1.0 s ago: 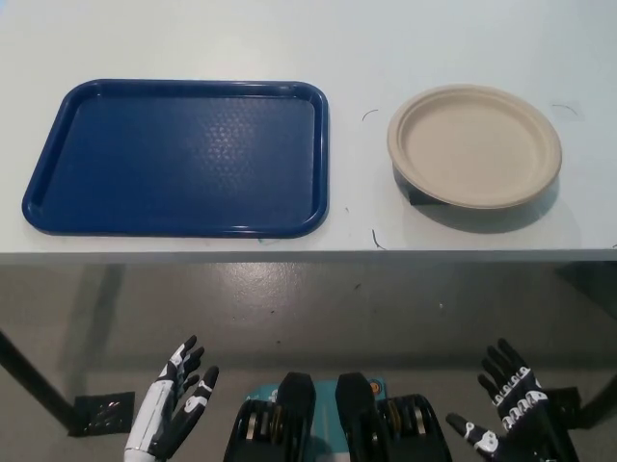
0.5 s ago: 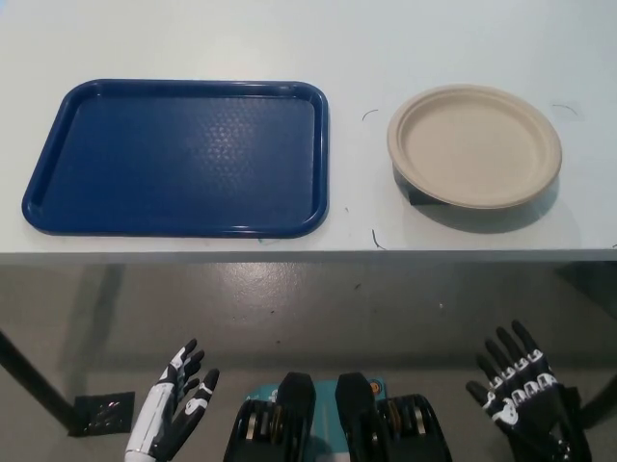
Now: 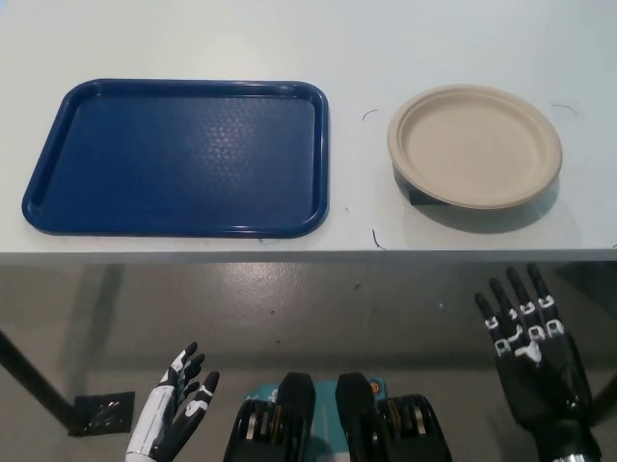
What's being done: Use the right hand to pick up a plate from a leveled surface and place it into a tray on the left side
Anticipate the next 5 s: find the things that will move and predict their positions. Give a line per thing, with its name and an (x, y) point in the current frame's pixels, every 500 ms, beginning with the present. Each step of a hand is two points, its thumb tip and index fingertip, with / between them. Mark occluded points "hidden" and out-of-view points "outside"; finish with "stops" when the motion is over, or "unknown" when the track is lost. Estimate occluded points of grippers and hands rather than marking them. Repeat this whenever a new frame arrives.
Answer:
beige paper plate: (475, 146) (475, 146) (475, 146) (475, 146) (475, 146) (475, 146) (475, 146) (474, 146) (461, 139) (471, 137) (496, 143)
left hand: (215, 373)/(195, 344) (215, 371)/(194, 339) (215, 368)/(194, 335) (216, 368)/(195, 333) (216, 368)/(195, 333) (216, 368)/(195, 333) (217, 368)/(195, 332) (216, 368)/(195, 333) (218, 366)/(196, 330) (215, 372)/(193, 337) (214, 379)/(192, 343)
right hand: (505, 318)/(531, 267) (551, 249)/(557, 220) (553, 243)/(551, 223) (552, 234)/(548, 221) (544, 222)/(540, 217) (534, 227)/(530, 228) (527, 217)/(524, 224) (512, 188)/(511, 202) (462, 168)/(465, 183) (461, 162)/(464, 178) (496, 166)/(499, 185)

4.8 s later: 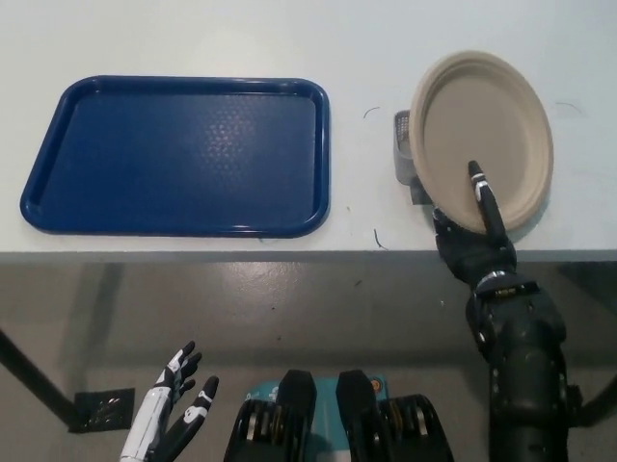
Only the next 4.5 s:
beige paper plate: (481, 142) (520, 144) (458, 117) (289, 86) (210, 117) (173, 136) (169, 150) (172, 161) stops
left hand: (214, 378)/(192, 343) (215, 380)/(193, 344) (216, 382)/(195, 347) (220, 385)/(199, 350) (228, 386)/(208, 351) (239, 390)/(220, 354) (241, 394)/(222, 357) (242, 398)/(223, 362) (242, 403)/(223, 369) (242, 403)/(223, 370)
right hand: (473, 164)/(475, 182) (531, 169)/(534, 190) (487, 139)/(496, 163) (327, 98)/(346, 113) (239, 118)/(262, 110) (189, 108)/(240, 81) (256, 90)/(316, 42) (344, 85)/(407, 14) (408, 268)/(473, 188) (449, 404)/(515, 324)

